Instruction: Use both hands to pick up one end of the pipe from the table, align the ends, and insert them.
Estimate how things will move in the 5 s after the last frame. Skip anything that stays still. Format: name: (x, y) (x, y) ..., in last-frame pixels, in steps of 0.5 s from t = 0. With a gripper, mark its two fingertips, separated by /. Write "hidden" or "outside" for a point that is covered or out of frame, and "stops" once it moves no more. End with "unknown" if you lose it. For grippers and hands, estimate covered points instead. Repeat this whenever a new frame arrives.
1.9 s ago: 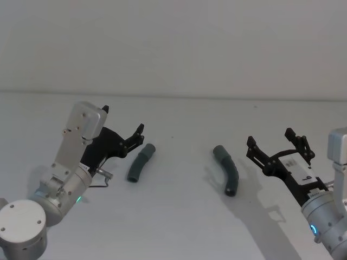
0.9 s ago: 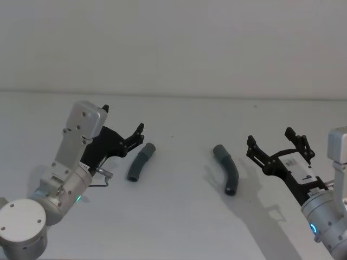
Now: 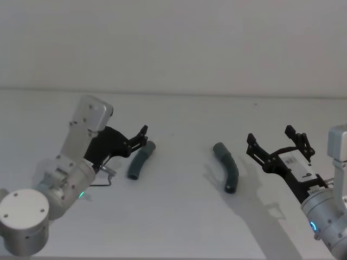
gray hose with white connector: (142, 161) (142, 161) (142, 161) (142, 161) (142, 161) (142, 161) (142, 161) (139, 160) (136, 157) (134, 156) (134, 156)
left gripper: (111, 108)/(146, 127) (123, 123)/(155, 141) (127, 135)/(157, 154) (121, 139)/(150, 157) (120, 140)/(148, 157) (123, 141)/(150, 157) (125, 140)/(153, 155) (128, 143)/(152, 155) (132, 146)/(149, 155) (134, 147)/(147, 154) (135, 148)/(146, 154)
right gripper: (250, 135)/(289, 127) (250, 135)/(289, 127) (250, 137)/(289, 129) (250, 138)/(289, 129) (250, 138)/(289, 129) (250, 138)/(289, 129) (250, 138)/(289, 129) (250, 138)/(289, 129) (250, 138)/(289, 129) (249, 139)/(287, 130) (246, 141)/(284, 132)

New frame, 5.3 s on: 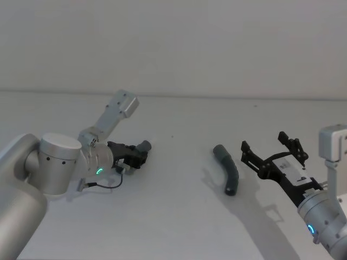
right gripper: (244, 142)/(281, 133) (231, 151)/(264, 139) (220, 160)/(250, 144) (213, 163)/(243, 146) (210, 162)/(240, 147) (210, 165)/(239, 151) (211, 167)/(240, 153) (210, 170)/(239, 157) (214, 170)/(235, 160) (218, 168)/(230, 162) (220, 167)/(229, 162)

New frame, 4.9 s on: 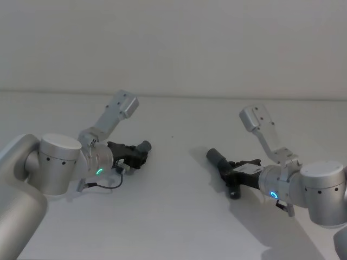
gray hose with white connector: (133, 155) (138, 153) (144, 140) (143, 135) (143, 135) (149, 136) (156, 137) (159, 140) (160, 143) stops
gray corrugated hose with socket: (227, 172) (227, 167) (232, 154) (245, 152) (252, 155) (250, 155) (245, 155) (243, 154) (241, 152) (239, 151) (237, 151)
left gripper: (135, 148)/(145, 154) (140, 144)/(150, 152) (147, 130)/(157, 139) (147, 125)/(156, 136) (149, 124)/(157, 137) (156, 125)/(163, 138) (163, 126)/(170, 140) (168, 128)/(174, 143) (169, 132)/(176, 147) stops
right gripper: (220, 167)/(229, 162) (220, 163)/(230, 158) (225, 151)/(234, 144) (237, 151)/(244, 141) (245, 157)/(250, 144) (243, 159)/(247, 145) (238, 159)/(242, 145) (236, 158)/(240, 144) (234, 156)/(237, 142) (232, 155)/(235, 141) (230, 155)/(234, 141)

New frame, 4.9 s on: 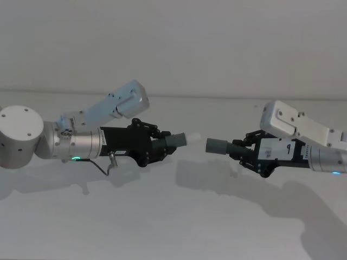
gray corrugated hose with socket: (237, 151) (237, 150) (238, 148) (237, 148) (237, 146) (237, 143) (236, 140) (237, 139) (236, 138) (233, 139) (230, 140)
right gripper: (230, 155)/(234, 141) (230, 155)/(234, 141) (231, 153)/(234, 139) (230, 153)/(233, 138) (229, 151)/(232, 136) (229, 147)/(232, 133) (229, 144)/(232, 130) (229, 143)/(232, 129) (228, 143)/(231, 128) (226, 143)/(228, 129) (223, 144)/(225, 130)

